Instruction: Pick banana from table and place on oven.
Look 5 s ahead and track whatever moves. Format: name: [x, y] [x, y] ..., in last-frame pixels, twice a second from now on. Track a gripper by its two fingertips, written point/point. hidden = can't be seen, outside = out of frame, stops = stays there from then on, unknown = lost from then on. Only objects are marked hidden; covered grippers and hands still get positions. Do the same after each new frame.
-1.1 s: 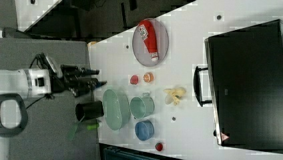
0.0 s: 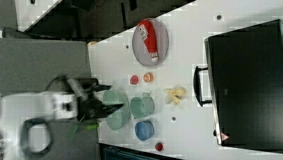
peeled yellow toy banana: [175, 95] [175, 95] [175, 95] [171, 95] [164, 95] [156, 96] [127, 97] [120, 98] [173, 97] [226, 97] [232, 97]
black robot gripper: [111, 87]/[124, 105] [153, 90]/[164, 106] [164, 86]/[175, 100] [166, 86]/[176, 97] [163, 88]/[170, 96] [158, 90]/[163, 95] [124, 89]/[132, 95] [116, 88]/[125, 95] [170, 90]/[179, 97] [225, 91]/[234, 100] [191, 89]/[201, 101]

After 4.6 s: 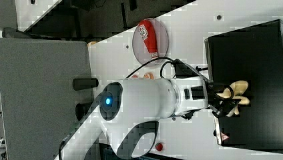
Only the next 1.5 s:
black robot gripper: [232, 91]/[241, 100] [186, 89]/[195, 101] [140, 86]/[150, 101] [94, 84]/[104, 102]

